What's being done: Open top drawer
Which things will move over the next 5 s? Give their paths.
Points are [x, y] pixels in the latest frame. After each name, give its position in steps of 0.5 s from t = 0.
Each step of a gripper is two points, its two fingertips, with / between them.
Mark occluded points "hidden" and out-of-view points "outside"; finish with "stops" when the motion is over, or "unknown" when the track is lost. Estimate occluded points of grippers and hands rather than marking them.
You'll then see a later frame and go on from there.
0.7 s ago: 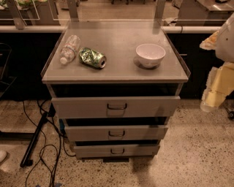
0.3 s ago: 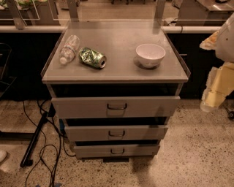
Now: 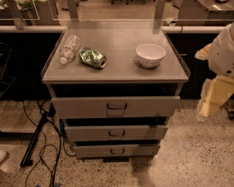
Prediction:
robot gripper with yellow fingers: [201, 119]/[196, 56] [193, 130]/[186, 68] [185, 135]/[177, 76] [177, 136]/[169, 81] [167, 136]/[160, 85] [157, 134]/[150, 87] [150, 132]/[144, 88] [145, 131]/[140, 90] [139, 129]/[136, 91] [139, 127]/[136, 91] [139, 129]/[136, 94]

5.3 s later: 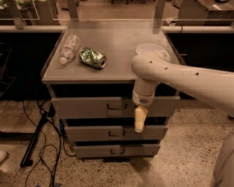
gray drawer with metal handle: [116, 102] [116, 104] [116, 106] [116, 108] [116, 108] [116, 108] [116, 108] [116, 110] [116, 113] [116, 117] [116, 120]
robot gripper with yellow fingers: [138, 131]/[136, 97] [143, 135]/[140, 99] [148, 139]/[144, 100] [150, 141]/[147, 101] [146, 137]/[142, 99] [141, 136]/[138, 99] [141, 139]/[137, 103] [142, 143]/[138, 106] [147, 148]/[142, 110] [153, 156]/[148, 115] [158, 162]/[152, 119]

